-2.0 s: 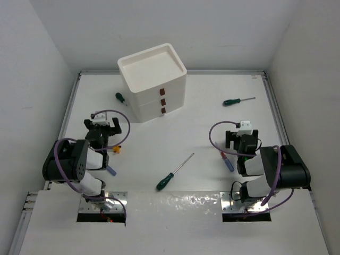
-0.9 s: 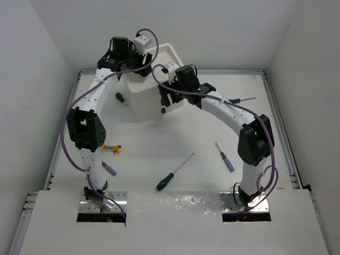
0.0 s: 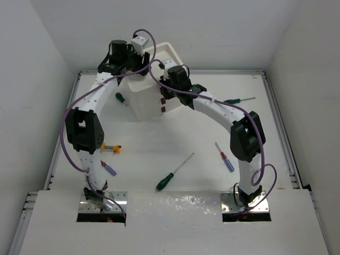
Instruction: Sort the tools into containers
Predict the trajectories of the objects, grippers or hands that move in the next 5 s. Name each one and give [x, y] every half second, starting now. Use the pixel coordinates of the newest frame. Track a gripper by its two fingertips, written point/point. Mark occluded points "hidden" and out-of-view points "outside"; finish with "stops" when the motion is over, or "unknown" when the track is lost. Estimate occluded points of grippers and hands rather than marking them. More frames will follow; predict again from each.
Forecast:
white top drawer with brown handle: [155, 80] [160, 89] [166, 99] stops
slim green screwdriver: [238, 101] [238, 101] [238, 101] [238, 101] [238, 101] [244, 101] [192, 69] [162, 87] [164, 100] [166, 104] [166, 104]
robot's left gripper: [143, 63]/[151, 67] [142, 62]/[151, 67] [142, 61]/[153, 66] [142, 48]/[156, 54] [104, 22]/[122, 26] [80, 59]/[97, 57] [81, 82]/[95, 78] [92, 91]/[104, 87] [107, 97]/[120, 94] [111, 97]/[121, 94] [111, 100]/[117, 99]
robot's right gripper: [163, 91]/[163, 91] [172, 105]/[173, 105] [186, 110]/[206, 102] [229, 82]/[243, 93] [228, 99]/[237, 106] [235, 108]/[239, 110] [201, 61]/[205, 56] [178, 93]/[177, 87] [177, 95]/[175, 75] [175, 86]/[184, 64] [182, 83]/[198, 63]

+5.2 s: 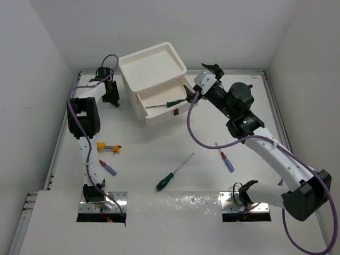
stubby green screwdriver: [115, 104] [121, 76] [151, 73] [166, 96] [163, 100] stops
large green screwdriver: [174, 173] [174, 173] [174, 173] [174, 173] [174, 173] [174, 173] [169, 166] [157, 119] [162, 102] [165, 94] [165, 95]
robot's left gripper: [110, 101]/[116, 100] [101, 69]/[108, 69] [173, 67]/[177, 73] [171, 78]/[182, 93] [138, 43]/[158, 54] [118, 56]/[140, 64] [115, 57]/[137, 64] [94, 52]/[118, 56] [94, 54]/[118, 58] stops
robot's right gripper: [184, 84]/[201, 64] [182, 106]/[192, 83] [182, 127]/[185, 106] [179, 153]/[177, 132] [172, 171]/[162, 154] [174, 183]/[164, 172] [165, 174]/[164, 172] [144, 119]/[143, 115] [158, 94]/[158, 91] [153, 94]/[153, 91] [156, 96]/[156, 93]

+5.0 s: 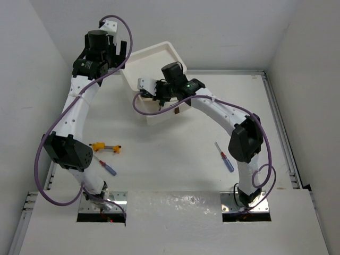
stubby green screwdriver: [162, 102] [167, 102] [169, 103] stops
robot's left gripper: [95, 55]/[119, 59] [96, 55]/[119, 59] [97, 56]/[120, 60] [97, 57]/[120, 61] [98, 58]/[121, 62] [99, 59]/[121, 63] stops
robot's right gripper: [156, 96]/[156, 93] [159, 98]/[162, 85] [160, 96]/[163, 84] [161, 92]/[163, 83] [168, 100]/[169, 92] [167, 99]/[167, 98] [162, 93]/[162, 93] [167, 102]/[168, 97] [166, 99]/[166, 95] [166, 96]/[167, 90] [168, 98]/[169, 89]

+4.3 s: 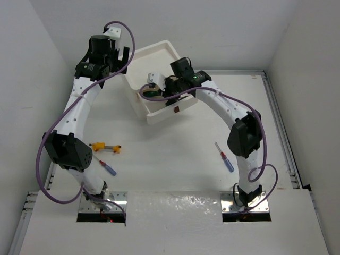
white three-drawer cabinet: [152, 80] [152, 80] [152, 80] [152, 80] [152, 80] [152, 80] [151, 78] [148, 75] stops
white top drawer with brown handle: [167, 97] [167, 97] [167, 97] [167, 97] [167, 97] [167, 97] [165, 95] [162, 91] [162, 90] [164, 89] [165, 87]
stubby green screwdriver: [171, 102] [171, 102] [171, 102] [171, 102] [171, 102] [171, 102] [169, 99] [166, 95] [166, 93] [168, 92] [169, 91]
large green screwdriver: [166, 94] [166, 94] [165, 94] [164, 95] [164, 96] [164, 96] [162, 94] [160, 91] [160, 89] [163, 88] [165, 87]
robot's left gripper: [99, 59]/[122, 64] [99, 60]/[122, 65] [100, 61]/[122, 66] [101, 62]/[123, 67] [103, 61]/[125, 67] [108, 63]/[129, 68] [108, 66]/[129, 71] [112, 67]/[132, 73] [108, 31]/[130, 38] [113, 48]/[130, 54] [120, 53]/[126, 55]
robot's right gripper: [166, 98]/[166, 94] [168, 98]/[169, 89] [168, 96]/[168, 94] [162, 98]/[163, 90] [166, 87]/[173, 74] [180, 122]/[187, 117] [173, 111]/[178, 108] [168, 103]/[174, 100] [168, 103]/[175, 99] [168, 103]/[175, 99] [172, 102]/[176, 100]

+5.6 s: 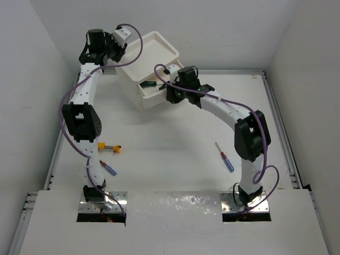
white three-drawer cabinet: [146, 71] [140, 67] [149, 74] [156, 82] stops
white top drawer with brown handle: [158, 82] [156, 75] [166, 87] [172, 98] [173, 100] [174, 98] [175, 98] [175, 98] [175, 98] [167, 89] [161, 82]
white middle drawer with brown handle: hidden [145, 78] hidden hidden hidden hidden hidden hidden hidden hidden [161, 92]
slim green screwdriver: hidden hidden [173, 90] [177, 102] [179, 105] [180, 103] [181, 103] [182, 101] [182, 101] hidden hidden
stubby green screwdriver: [163, 87] [163, 78] [169, 91] [172, 102] [174, 104] [176, 103] [177, 103] [178, 102] [178, 102] hidden hidden
large green screwdriver: [161, 84] [161, 76] [167, 88] [169, 99] [170, 101] [172, 100] [173, 100] [173, 99] [173, 98] [167, 94] [164, 91]
robot's left gripper: [123, 49]/[126, 53] [116, 48]/[119, 50] [126, 54]/[128, 57] [136, 62]/[137, 65] [136, 61]/[137, 64] [137, 62]/[138, 65] [137, 62]/[137, 65] [136, 61]/[137, 64] stops
robot's right gripper: [167, 98]/[168, 97] [169, 86]/[172, 85] [192, 60]/[203, 56] [190, 80]/[200, 77] [198, 96]/[203, 94] [201, 89]/[201, 88] [200, 86]/[201, 86] [195, 84]/[208, 75] [198, 107]/[198, 106] [183, 103]/[183, 103] [171, 87]/[171, 87]

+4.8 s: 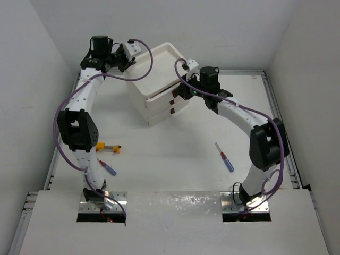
white middle drawer with brown handle: [161, 92] [161, 91] [161, 91] [160, 90] [164, 95] [172, 104] [176, 108] stops
blue and red screwdriver: [225, 158] [225, 158] [225, 158] [225, 158] [225, 158] [225, 158] [225, 158] [220, 145] [203, 95] [179, 97] [178, 105]
robot's right gripper: [175, 90]/[175, 90] [173, 92]/[175, 92] [170, 105]/[177, 100] [171, 101]/[173, 100] [175, 105]/[176, 105] [187, 131]/[199, 125] [216, 151]/[235, 151] [225, 160]/[226, 160] [207, 104]/[209, 105] [175, 98]/[178, 101] [170, 92]/[180, 97]

